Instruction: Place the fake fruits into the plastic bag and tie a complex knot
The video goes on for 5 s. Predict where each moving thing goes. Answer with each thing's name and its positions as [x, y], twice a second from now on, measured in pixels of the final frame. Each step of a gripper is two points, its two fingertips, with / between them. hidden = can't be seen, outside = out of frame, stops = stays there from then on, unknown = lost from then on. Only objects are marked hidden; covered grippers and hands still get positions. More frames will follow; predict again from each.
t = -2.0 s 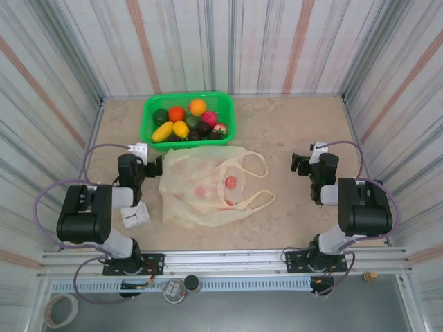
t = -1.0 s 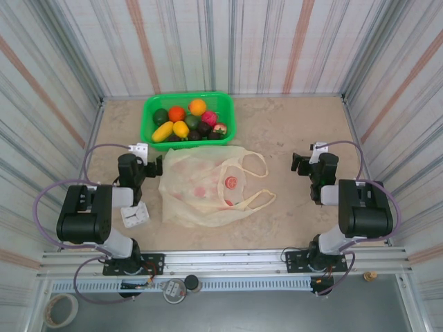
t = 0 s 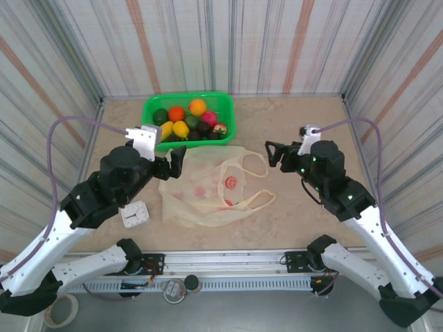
translucent plastic bag: [208, 186] [208, 186] [208, 186] [208, 186] [209, 186] [214, 185] [236, 181] [260, 158] [264, 149] [256, 169] [253, 169]
robot's left gripper: [156, 140]/[185, 148] [168, 158]/[194, 163] [168, 162]/[194, 170] [167, 161]/[192, 169] [165, 160]/[190, 168] [163, 160]/[188, 167] [169, 158]/[193, 165] [190, 130]/[212, 136] [201, 108]/[219, 110] [242, 100]/[259, 105] [237, 100]/[251, 104]
robot's right gripper: [266, 144]/[291, 144] [271, 192]/[279, 202] [266, 181]/[272, 187] [256, 189]/[263, 195] [259, 187]/[263, 190] [266, 182]/[266, 182] [276, 139]/[276, 139] [266, 98]/[266, 98] [260, 106]/[260, 106] [255, 111]/[255, 111] [255, 110]/[255, 110]

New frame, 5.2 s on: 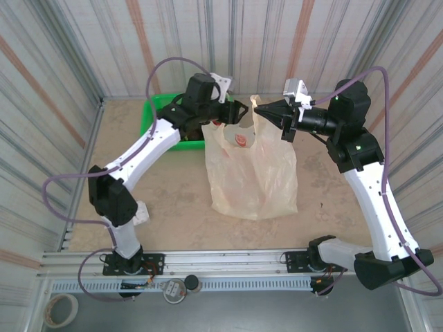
translucent plastic bag: [252, 169] [253, 163] [253, 165] [253, 167] [244, 162] [229, 151] [213, 141] [196, 160] [198, 180] [196, 186] [196, 186]
green plastic basket: [188, 120] [188, 120] [188, 120] [188, 120] [188, 120] [188, 120] [188, 120] [188, 120] [188, 120] [198, 121] [248, 128]
yellow lemon: hidden [181, 129] [181, 129] [181, 129] hidden hidden hidden hidden [181, 129] [190, 130] [238, 136]
dark green avocado: [161, 117] hidden hidden [161, 117] hidden hidden hidden [161, 117] [161, 117] [170, 117] [221, 120]
round green fruit: hidden [192, 122] hidden hidden hidden hidden hidden hidden [192, 122] [201, 123] [249, 130]
dark purple mangosteen: [194, 136] [194, 136] [194, 136] [194, 136] hidden hidden hidden hidden [194, 136] [203, 136] [250, 144]
robot's left gripper: [230, 106]/[246, 109] [221, 97]/[234, 100] [206, 107]/[218, 111] [227, 110]/[241, 114] [255, 101]/[268, 106] [259, 105]/[259, 105] [206, 93]/[206, 93] [184, 130]/[184, 130] [164, 128]/[165, 128] [158, 131]/[158, 131] [159, 131]/[159, 131]
robot's right gripper: [256, 110]/[256, 110] [256, 110]/[256, 110] [256, 110]/[256, 110] [255, 110]/[255, 110] [254, 110]/[254, 110] [260, 109]/[260, 109] [269, 117]/[269, 117] [237, 146]/[249, 137] [239, 107]/[253, 109] [232, 128]/[241, 131] [289, 147]/[291, 150]

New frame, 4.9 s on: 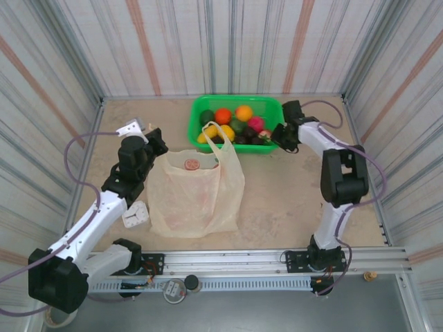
translucent plastic bag: [197, 187] [192, 178] [197, 138] [208, 124] [198, 135] [188, 146] [201, 95] [201, 116] [199, 132] [199, 129] [199, 127]
green plastic basket: [236, 124] [296, 145] [310, 152] [307, 150] stops
yellow lemon: [227, 133] [280, 147] [295, 155] [291, 151] hidden hidden [291, 151] hidden hidden [291, 151] [291, 151]
dark green avocado: [207, 118] [276, 124] [291, 133] [287, 128] [287, 128] [287, 128] [287, 128] [287, 128] [287, 128] hidden [287, 128]
round green fruit: [237, 126] [295, 147] [311, 156] [307, 155] hidden hidden [307, 155] hidden hidden [307, 155] [307, 155]
dark purple mangosteen: [240, 140] [288, 160] [302, 169] [298, 165] hidden hidden [298, 165] [298, 165] hidden [298, 165] [298, 165]
robot's left gripper: [159, 130]/[159, 130] [169, 115]/[169, 115] [197, 76]/[197, 76] [212, 68]/[212, 68] [217, 81]/[217, 81] [214, 77]/[214, 77] [209, 109]/[209, 109] [202, 152]/[202, 152] [197, 139]/[197, 139] [195, 133]/[195, 133] [196, 131]/[196, 131]
robot's right gripper: [275, 141]/[278, 143] [319, 182]/[321, 187] [329, 178]/[338, 192] [306, 156]/[315, 160] [233, 110]/[238, 110] [182, 132]/[184, 130] [229, 85]/[236, 87] [226, 126]/[237, 127] [226, 135]/[238, 135] [277, 133]/[292, 139] [283, 143]/[299, 149]

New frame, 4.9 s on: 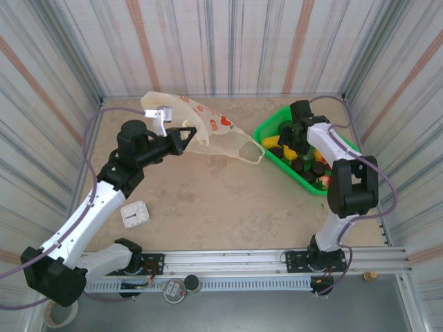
translucent plastic bag: [199, 127] [199, 128] [199, 127] [199, 125] [197, 125] [189, 120] [182, 126] [188, 135] [192, 141] stops
yellow lemon: [291, 151] [291, 151] [296, 141] [267, 131] [231, 151] [214, 135] hidden hidden hidden hidden hidden
robot's left gripper: [195, 130]/[195, 130] [196, 130]/[196, 130] [194, 130]/[194, 130] [194, 125]/[194, 125] [195, 126]/[195, 126] [199, 128]/[199, 128] [198, 108]/[198, 108] [200, 120]/[200, 120] [201, 125]/[201, 125] [203, 128]/[203, 128] [204, 128]/[204, 128]
robot's right gripper: [282, 143]/[297, 149] [284, 147]/[299, 151] [289, 136]/[302, 140] [262, 128]/[272, 132] [222, 154]/[232, 154] [207, 123]/[217, 127] [201, 117]/[215, 125] [222, 128]/[236, 132] [254, 128]/[267, 131] [293, 123]/[302, 133] [288, 120]/[293, 134]

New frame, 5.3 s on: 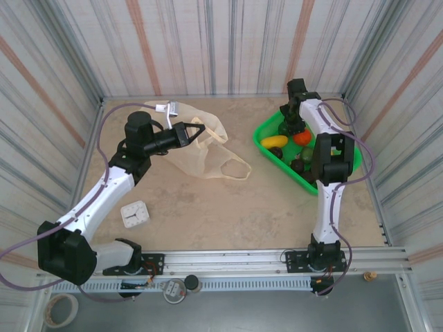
translucent plastic bag: [194, 142] [194, 142] [194, 142] [192, 142] [190, 141] [184, 138] [182, 139] [186, 142] [190, 145] stops
dark green avocado: [287, 128] [289, 131] [294, 127] [266, 139] [224, 155] hidden hidden hidden hidden hidden hidden
robot's left gripper: [204, 128]/[204, 128] [204, 128]/[204, 128] [202, 127]/[202, 127] [197, 125]/[197, 125] [196, 124]/[196, 124] [197, 123]/[197, 123] [192, 121]/[193, 121] [195, 125]/[195, 125] [199, 129]/[199, 129] stops
robot's right gripper: [286, 116]/[291, 133] [285, 129]/[291, 142] [289, 124]/[296, 136] [264, 124]/[275, 133] [216, 166]/[227, 167] [188, 140]/[202, 146] [200, 148]/[212, 152] [224, 138]/[234, 141] [287, 145]/[299, 151] [294, 161]/[309, 169] [289, 160]/[304, 167]

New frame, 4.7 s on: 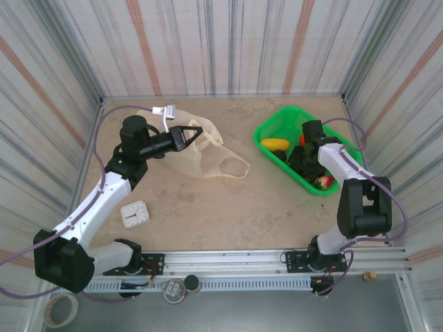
round green fruit: hidden hidden [304, 155] [304, 155] hidden hidden [274, 138] [217, 156] hidden hidden hidden
dark purple mangosteen: [297, 166] [295, 166] [293, 165] [293, 165] [294, 166] [284, 156] [274, 147] [218, 163] hidden hidden hidden
robot's left gripper: [201, 130]/[201, 130] [202, 131]/[202, 131] [202, 131]/[202, 131] [202, 131]/[202, 131] [202, 131]/[202, 131] [202, 131]/[202, 131] [202, 131]/[202, 131] [202, 131]/[202, 131] [193, 122]/[193, 122] [186, 121]/[186, 121] [187, 121]/[187, 121]
robot's right gripper: [292, 161]/[308, 169] [289, 160]/[301, 165] [298, 144]/[309, 150] [291, 154]/[305, 161] [286, 163]/[299, 169] [293, 149]/[306, 155] [266, 138]/[278, 143] [211, 154]/[221, 160] [191, 139]/[204, 149] [217, 142]/[228, 146] [234, 169]/[247, 172]

